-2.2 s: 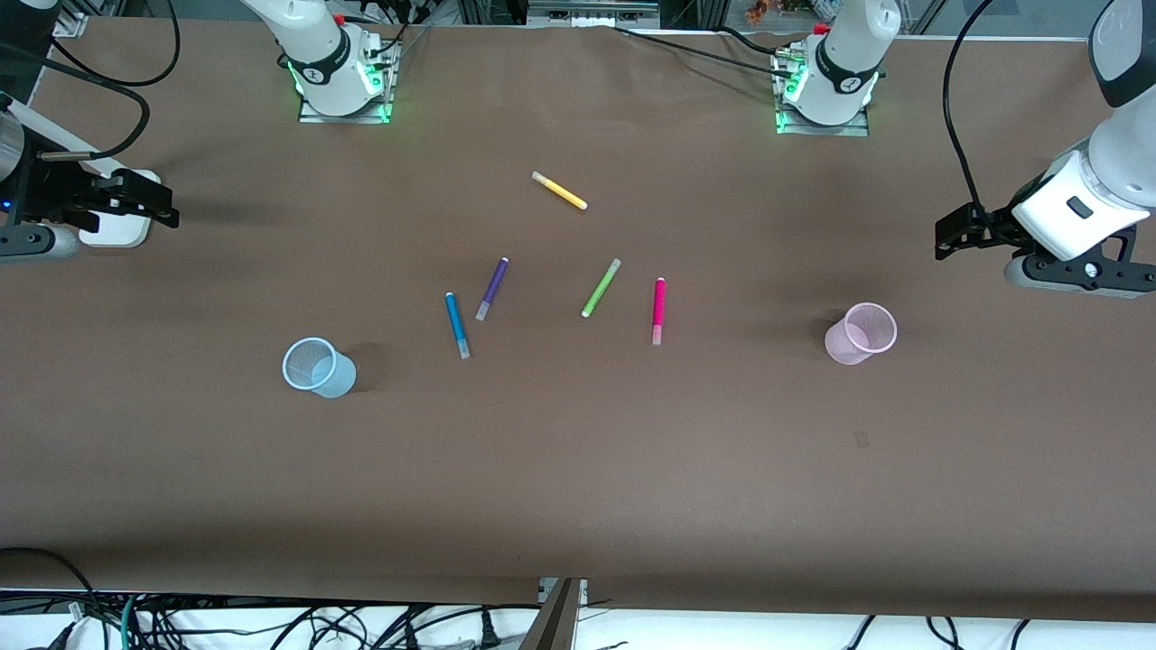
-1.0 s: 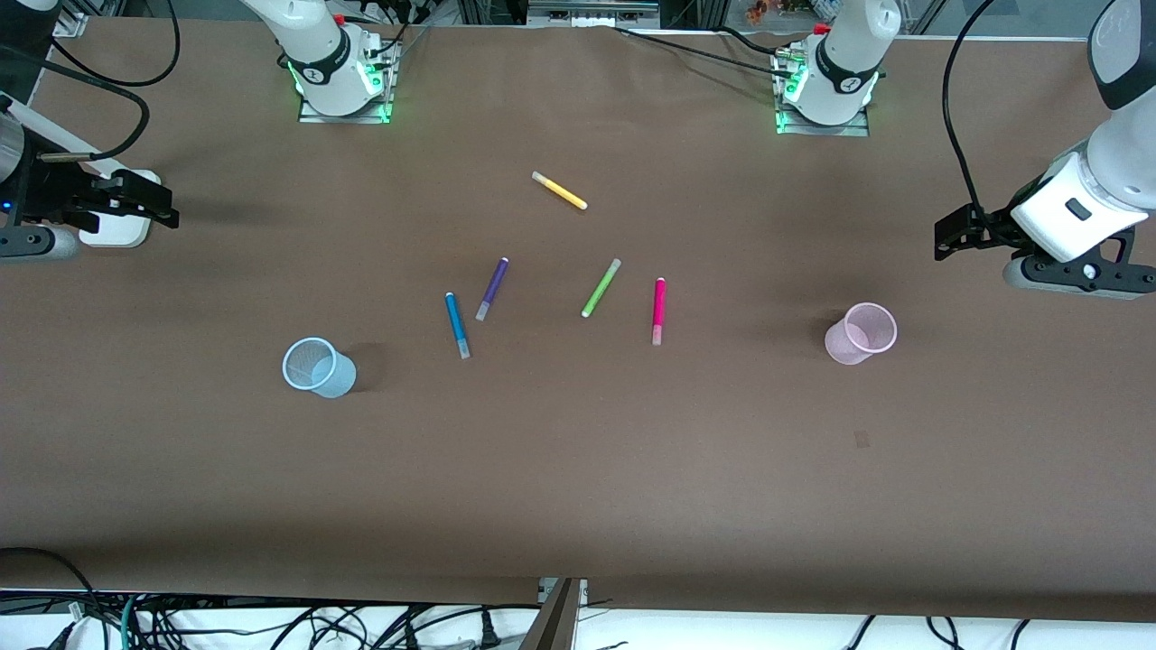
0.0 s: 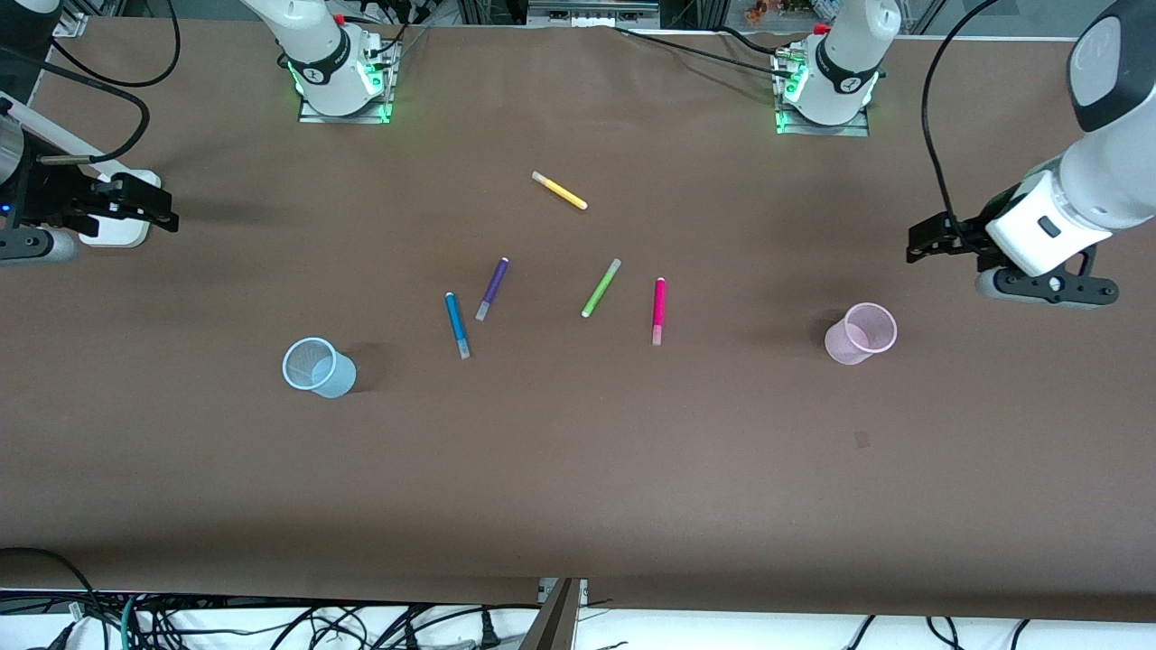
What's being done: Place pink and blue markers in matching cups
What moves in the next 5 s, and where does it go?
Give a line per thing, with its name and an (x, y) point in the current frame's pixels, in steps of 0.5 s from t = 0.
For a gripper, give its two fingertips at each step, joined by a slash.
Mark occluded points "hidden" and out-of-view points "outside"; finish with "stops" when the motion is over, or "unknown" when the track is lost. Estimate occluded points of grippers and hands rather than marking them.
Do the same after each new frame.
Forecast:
pink marker: (657, 311) (657, 311) (657, 311) (657, 311) (657, 311) (657, 311) (657, 311) hidden (742, 300) (785, 295) (839, 285)
robot's left gripper: (911, 255)/(976, 263) (820, 267)/(880, 272) (730, 280)/(783, 284) (671, 304)/(719, 309) (653, 307)/(699, 313) (645, 308)/(690, 314) (647, 309)/(673, 313) (668, 317)/(677, 318) (724, 309)/(733, 307) (777, 297)/(784, 293) (836, 288)/(840, 281)
robot's right gripper: (100, 229)/(172, 225) (122, 261)/(193, 255) (222, 308)/(287, 295) (319, 341)/(375, 323) (378, 360)/(428, 339) (419, 373)/(465, 352) (430, 369)/(474, 350) (439, 360)/(483, 344) (448, 358)/(475, 348) (459, 361)/(466, 357) (433, 398)/(441, 393)

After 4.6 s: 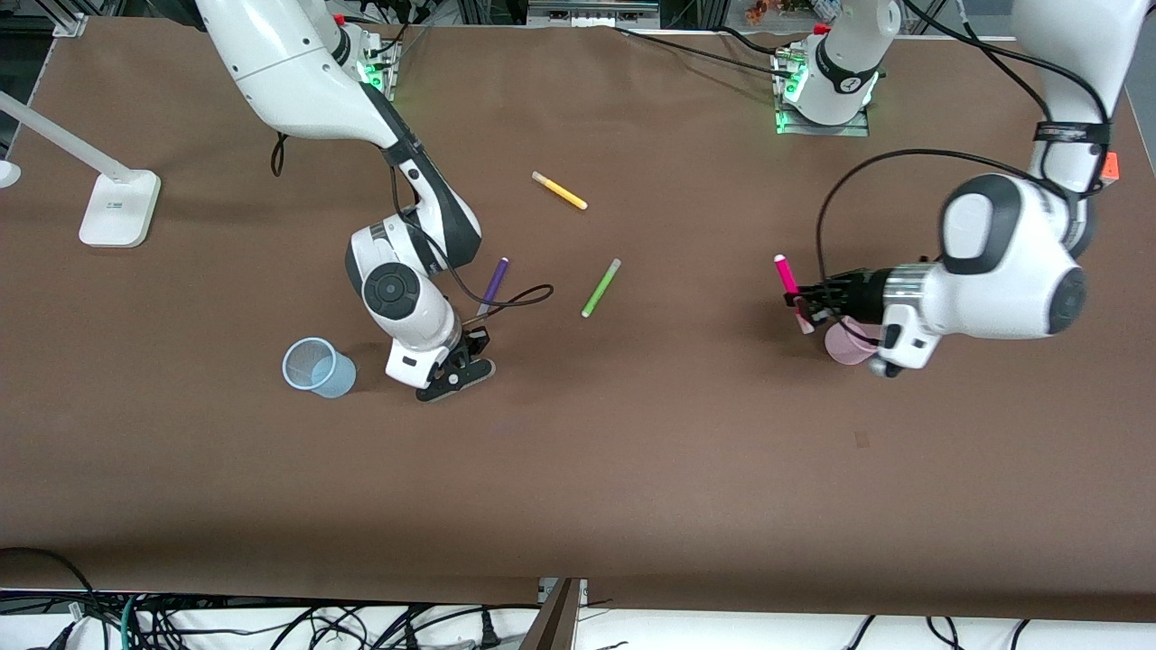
pink marker: (793, 294) (847, 284) (861, 286) (866, 293) (862, 321) (860, 330) stops
blue marker: hidden hidden hidden (338, 367) (331, 367) (319, 364) (308, 363) stops
robot's left gripper: (786, 298)/(793, 293) (842, 287)/(846, 280) (860, 291)/(862, 284) (862, 296)/(864, 289) (865, 311)/(869, 287) (920, 321)/(924, 283) (924, 283)/(959, 256) (854, 278)/(918, 268) (853, 261)/(917, 252) (857, 259)/(924, 255) (904, 254)/(974, 261)
robot's right gripper: (458, 365)/(466, 361) (422, 402)/(430, 396) (384, 390)/(392, 382) (364, 373)/(368, 364) (355, 379)/(358, 369) (341, 369)/(342, 359) (338, 365)/(338, 355) (324, 378)/(327, 337) (297, 387)/(314, 334) (281, 367)/(321, 330) (249, 309)/(305, 293)

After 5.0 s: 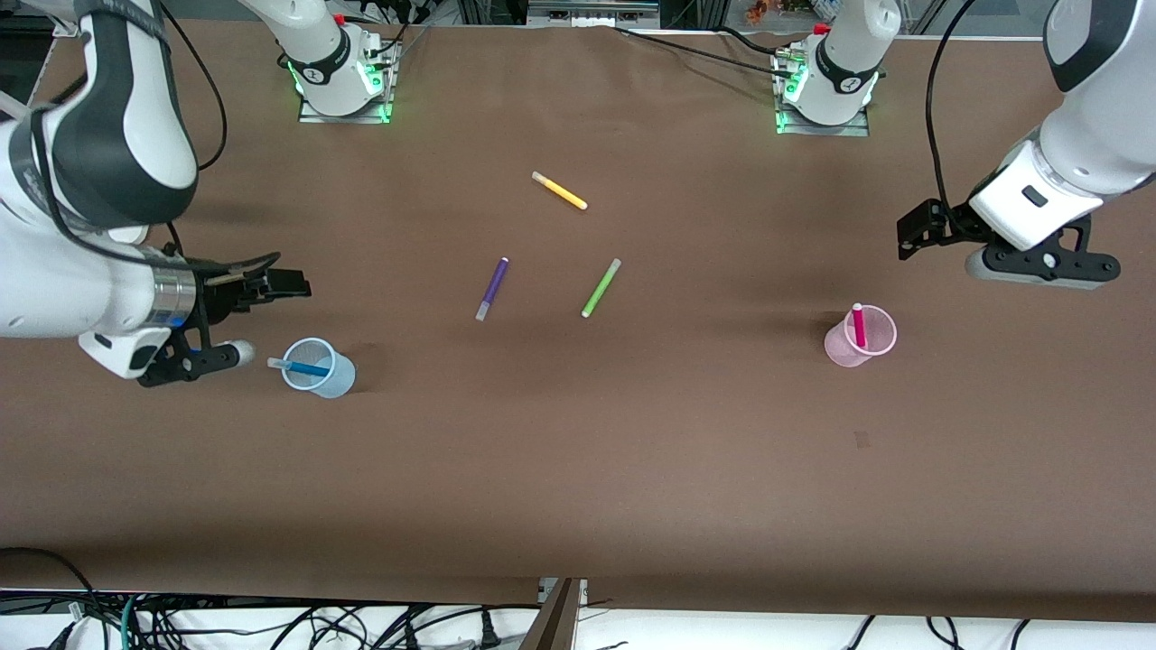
robot's right gripper: (249, 306)/(305, 291) (218, 276)/(282, 271) (109, 238)/(183, 241) (102, 213)/(174, 218) stops

